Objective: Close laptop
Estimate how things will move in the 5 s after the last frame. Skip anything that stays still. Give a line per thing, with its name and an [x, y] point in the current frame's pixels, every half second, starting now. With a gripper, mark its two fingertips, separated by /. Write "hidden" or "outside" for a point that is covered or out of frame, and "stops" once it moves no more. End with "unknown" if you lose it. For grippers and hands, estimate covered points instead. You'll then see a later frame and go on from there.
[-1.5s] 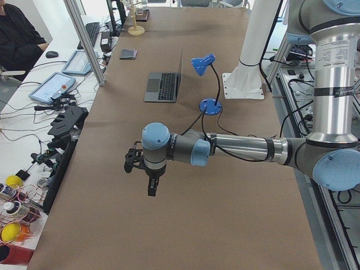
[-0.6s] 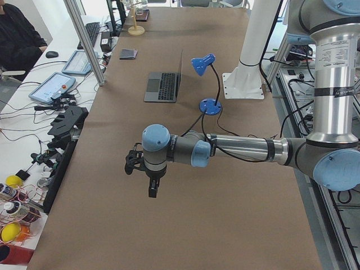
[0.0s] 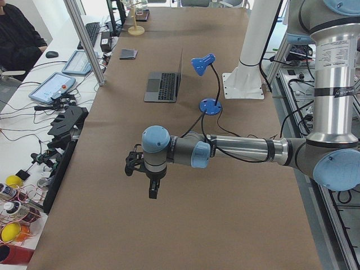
robot's left gripper: [154, 195]/[158, 175] [155, 195]/[158, 175] [155, 196]/[159, 176] [155, 196]/[159, 177] [155, 195]/[159, 175] [155, 197]/[158, 177] [140, 182]/[146, 163] [126, 149]/[132, 133] [140, 121]/[143, 107] [165, 98]/[165, 88] [180, 85]/[180, 85]
robot's right gripper: [174, 4]/outside [174, 4]/outside [174, 4]/outside [174, 3]/outside [174, 3]/outside [173, 3]/outside [170, 3]/outside [163, 6]/[162, 4] [165, 20]/[165, 18] [175, 30]/[176, 28] [187, 35]/[187, 35]

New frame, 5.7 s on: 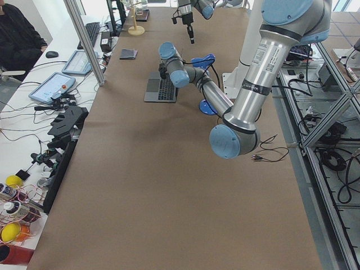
robot's left gripper: [187, 80]/[187, 80] [189, 81]/[189, 81] [191, 81]/[191, 81] [191, 79]/[191, 79] [189, 77]/[189, 77] [181, 76]/[181, 76] [173, 77]/[173, 77] [166, 79]/[166, 79] [160, 84]/[160, 84] [158, 86]/[158, 86] [154, 89]/[154, 89]
robot's right gripper: [193, 44]/[193, 44] [193, 47]/[193, 47] [189, 51]/[189, 51] [187, 51]/[187, 51] [184, 51]/[184, 51] [179, 52]/[179, 52] [173, 53]/[173, 53] [165, 54]/[165, 54] [157, 60]/[157, 60] [151, 66]/[151, 66] [151, 70]/[151, 70]

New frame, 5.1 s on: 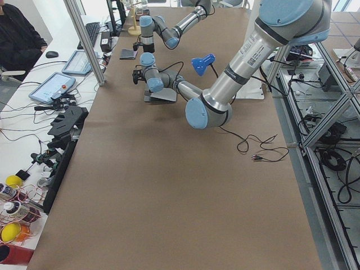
robot's left gripper: [153, 90]/[153, 90] [153, 93]/[153, 93] [151, 87]/[151, 87] [144, 91]/[144, 81] [127, 116]/[130, 103] [134, 157]/[137, 141] [152, 182]/[152, 164] [146, 183]/[147, 165] [147, 186]/[148, 167] stops
robot's right gripper: [152, 70]/[152, 70] [152, 72]/[152, 72] [149, 68]/[149, 68] [145, 50]/[146, 49] [146, 26]/[148, 22] [159, 10]/[159, 5] [170, 3]/outside stops

